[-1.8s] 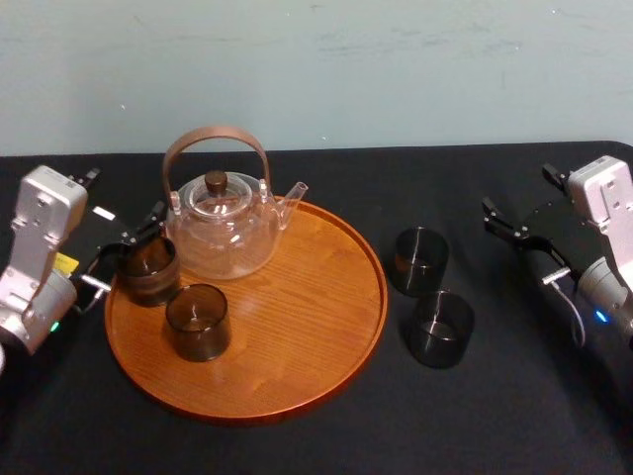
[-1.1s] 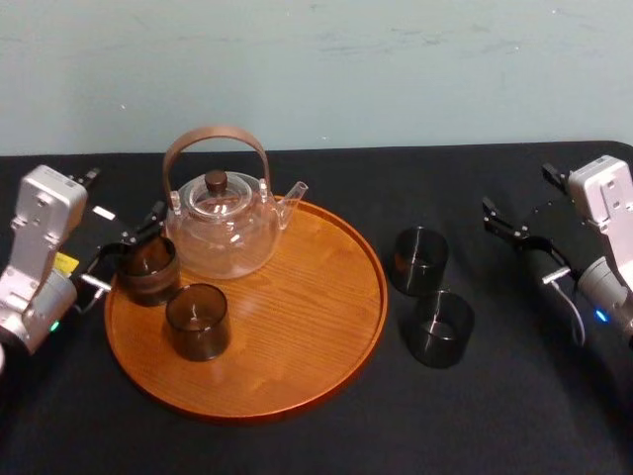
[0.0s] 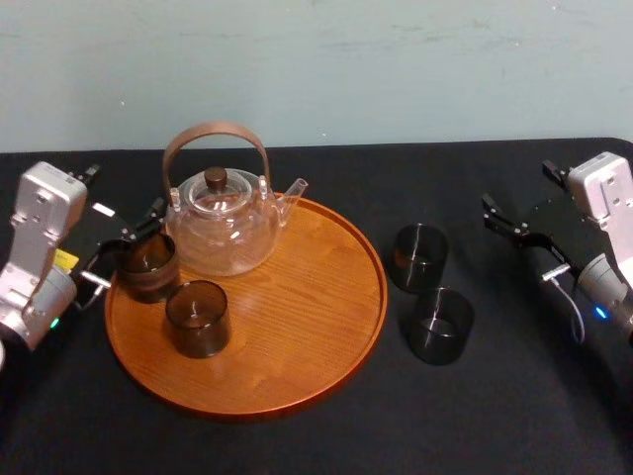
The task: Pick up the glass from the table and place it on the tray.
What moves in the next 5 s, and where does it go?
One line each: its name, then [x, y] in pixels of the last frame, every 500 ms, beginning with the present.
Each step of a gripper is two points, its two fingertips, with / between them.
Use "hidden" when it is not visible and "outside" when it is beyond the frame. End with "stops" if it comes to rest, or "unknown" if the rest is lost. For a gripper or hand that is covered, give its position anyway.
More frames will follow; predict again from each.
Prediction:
robot's right gripper: [487, 192]/[544, 163] [489, 201]/[547, 168] [478, 264]/[535, 221] [445, 316]/[497, 268] [434, 336]/[482, 290] [446, 334]/[495, 290] [445, 347]/[492, 306] [432, 335]/[476, 295] [410, 332]/[451, 293] [403, 334]/[443, 294] [405, 332]/[444, 294]

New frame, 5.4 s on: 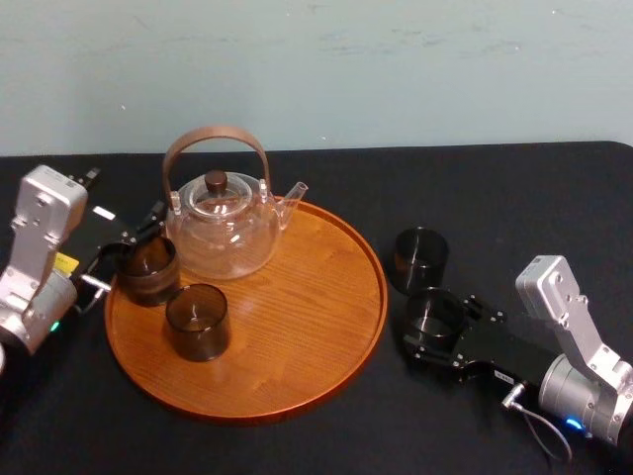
dark tinted glass cup: [435, 325] [399, 317] [363, 310] [327, 303] [318, 312] [309, 321] [305, 325] stops
robot's right gripper: [407, 330]/[443, 295] [394, 319]/[431, 281] [336, 317]/[373, 272] [300, 317]/[336, 272] [287, 328]/[322, 284] [283, 335]/[317, 291] [282, 336]/[320, 287] [284, 332]/[322, 285] [297, 301]/[338, 251] [333, 318]/[374, 267] [386, 324]/[429, 279]

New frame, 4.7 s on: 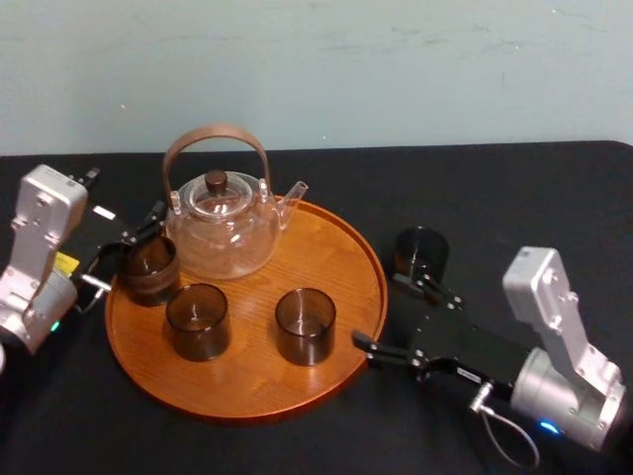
dark tinted glass cup: [419, 260] [419, 260] [419, 260] [419, 260] [419, 260] [419, 260] [419, 259] [421, 257] [421, 256] [422, 252] [423, 246]
robot's right gripper: [354, 324]/[394, 275] [403, 316]/[447, 274] [430, 278]/[476, 249] [419, 268]/[464, 242] [417, 259]/[462, 233] [403, 256]/[448, 231] [393, 256]/[437, 231] [394, 254]/[435, 231] [396, 254]/[435, 231] [395, 254]/[435, 231] [398, 243]/[438, 220]

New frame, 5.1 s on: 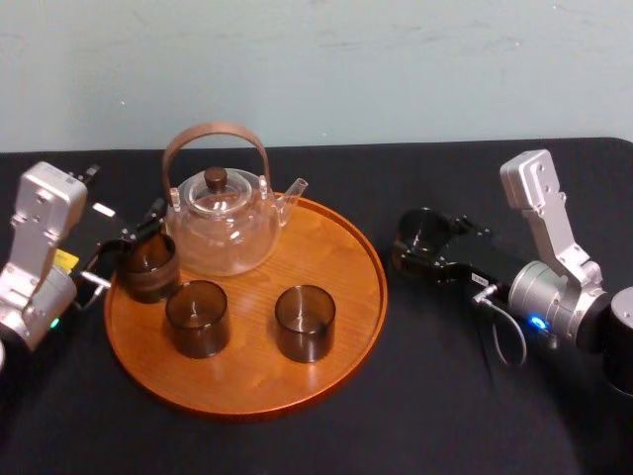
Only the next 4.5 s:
dark tinted glass cup: [422, 242] [393, 237] [362, 231] [345, 236] [344, 241] [344, 247] stops
robot's right gripper: [397, 239]/[437, 216] [366, 239]/[405, 210] [332, 231]/[370, 201] [320, 233]/[357, 205] [320, 236]/[358, 208] [319, 237]/[360, 206] [324, 224]/[366, 192] [369, 205]/[413, 171] [439, 205]/[486, 177] [454, 209]/[503, 182]

